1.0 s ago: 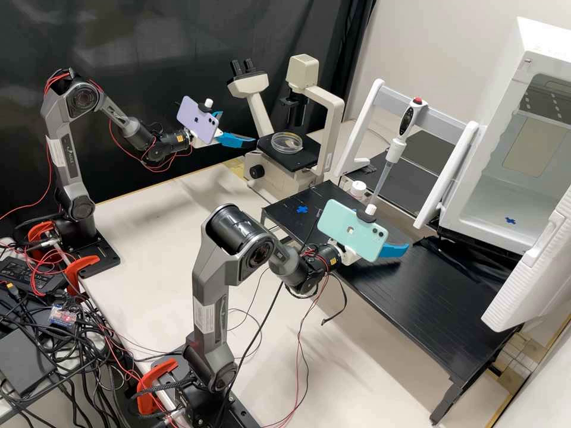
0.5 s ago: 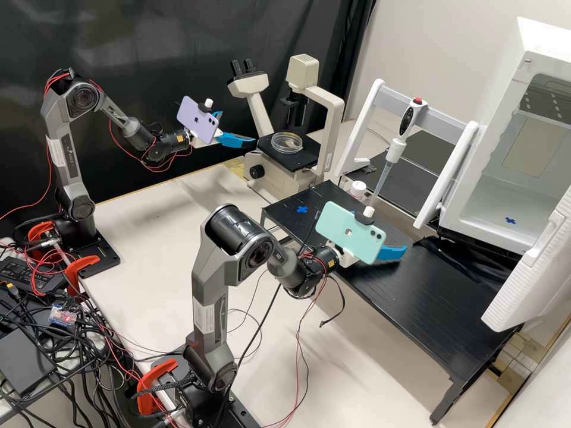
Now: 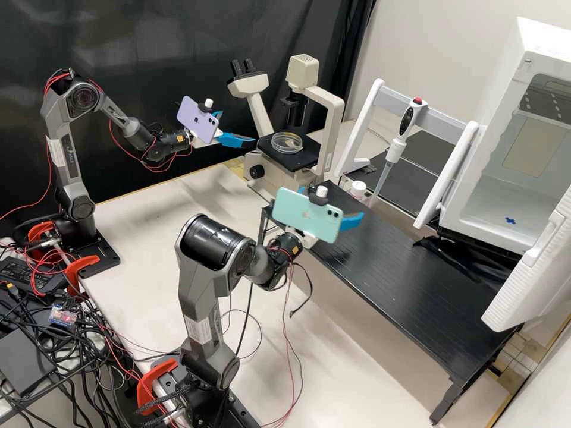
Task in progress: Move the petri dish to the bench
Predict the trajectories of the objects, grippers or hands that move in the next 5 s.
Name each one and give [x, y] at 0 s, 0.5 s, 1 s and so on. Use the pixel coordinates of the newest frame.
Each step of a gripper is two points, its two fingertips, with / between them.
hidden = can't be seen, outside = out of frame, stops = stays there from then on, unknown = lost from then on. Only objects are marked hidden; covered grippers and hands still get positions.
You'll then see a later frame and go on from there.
robot's right gripper: [364, 218]/[309, 190] [311, 171]/[252, 162] [303, 145]/[247, 142] [312, 126]/[258, 124] [316, 132]/[263, 128] [316, 147]/[266, 134] [305, 147]/[282, 141] [307, 147]/[284, 141] [308, 151]/[285, 145] [307, 156]/[284, 149] [305, 155]/[281, 149]

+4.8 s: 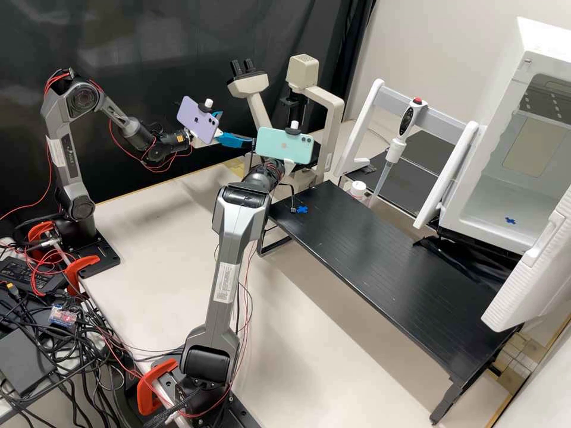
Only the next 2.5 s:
clear petri dish: hidden hidden hidden [286, 167] [296, 195] [301, 201]
robot's right gripper: [307, 157]/[284, 151] [292, 149]/[267, 144] [292, 143]/[266, 138] [297, 171]/[270, 166] [307, 206]/[280, 200] [329, 215]/[272, 200]

